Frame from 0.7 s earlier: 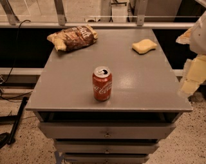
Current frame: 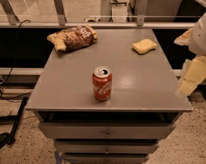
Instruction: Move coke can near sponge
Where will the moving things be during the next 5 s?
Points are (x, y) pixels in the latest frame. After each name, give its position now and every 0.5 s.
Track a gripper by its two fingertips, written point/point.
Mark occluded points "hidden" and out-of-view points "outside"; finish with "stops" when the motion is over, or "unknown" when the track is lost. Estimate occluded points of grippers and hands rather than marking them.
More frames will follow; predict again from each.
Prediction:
red coke can: (102, 84) (102, 84) (102, 84) (102, 84) (102, 84) (102, 84) (104, 81) (111, 73) (115, 70) (122, 67) (139, 60)
robot gripper with yellow fingers: (179, 94)/(175, 42) (158, 99)/(154, 50) (136, 103)/(134, 58) (123, 103)/(121, 60) (110, 102)/(110, 63) (99, 96)/(103, 68) (99, 86)/(105, 68) (105, 79)/(112, 60) (108, 75)/(116, 57) (115, 72)/(123, 54) (132, 64)/(140, 48)

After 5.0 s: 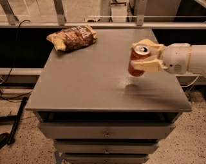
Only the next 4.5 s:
red coke can: (139, 60) (150, 53) (162, 46) (169, 42) (165, 42) (161, 41) (156, 41) (153, 40) stops
yellow sponge: (144, 46) (144, 46) (144, 46) (144, 46) (144, 46) (143, 46) (140, 45) (137, 45) stops
robot gripper with yellow fingers: (132, 64)/(140, 48) (144, 56)/(151, 42) (155, 47)/(162, 37) (162, 42)/(169, 33) (159, 42)/(166, 33) (154, 41)/(161, 33) (149, 41)/(156, 33) (145, 43)/(154, 31) (154, 45)/(168, 29) (169, 47)/(189, 27)

